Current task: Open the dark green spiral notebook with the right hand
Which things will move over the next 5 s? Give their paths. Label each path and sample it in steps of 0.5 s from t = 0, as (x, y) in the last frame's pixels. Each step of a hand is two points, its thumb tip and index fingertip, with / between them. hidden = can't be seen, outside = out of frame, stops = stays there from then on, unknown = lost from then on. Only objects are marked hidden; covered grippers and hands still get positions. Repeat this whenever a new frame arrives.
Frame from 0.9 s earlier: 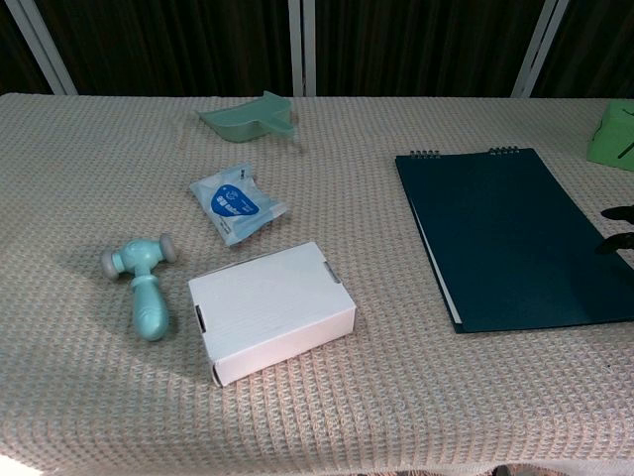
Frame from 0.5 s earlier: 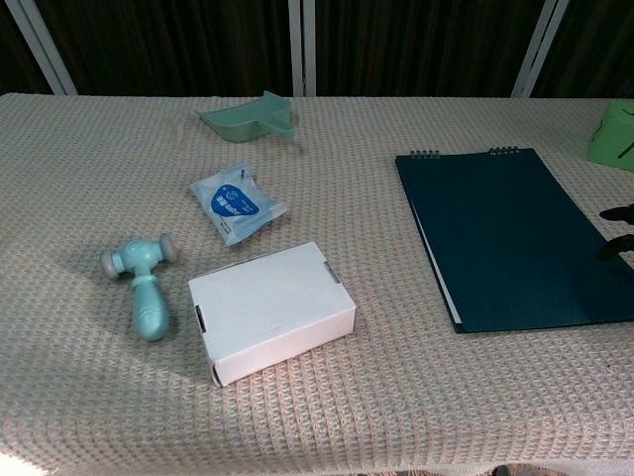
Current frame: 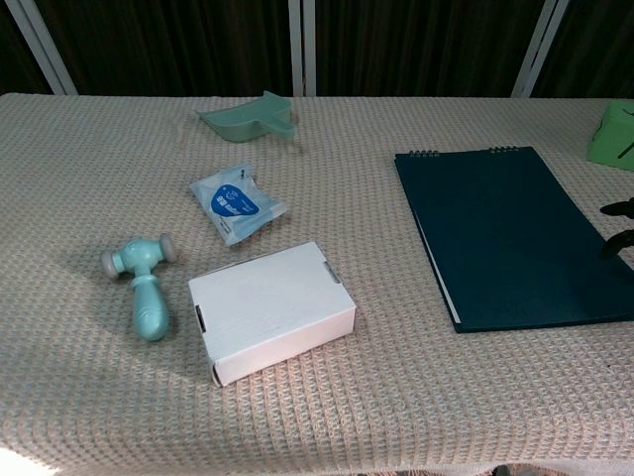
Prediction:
dark green spiral notebook: (517, 242) (511, 237) (508, 234) (514, 239) (544, 264) (570, 284) (569, 254) (562, 214) (548, 244) (545, 254) (545, 254)
right robot hand: (632, 313)/(601, 258) (622, 308)/(599, 275) (612, 293)/(602, 282) (622, 291)/(617, 283) (632, 315)/(632, 305) outside (606, 105)/(590, 93) outside outside (570, 28)/(539, 15) outside

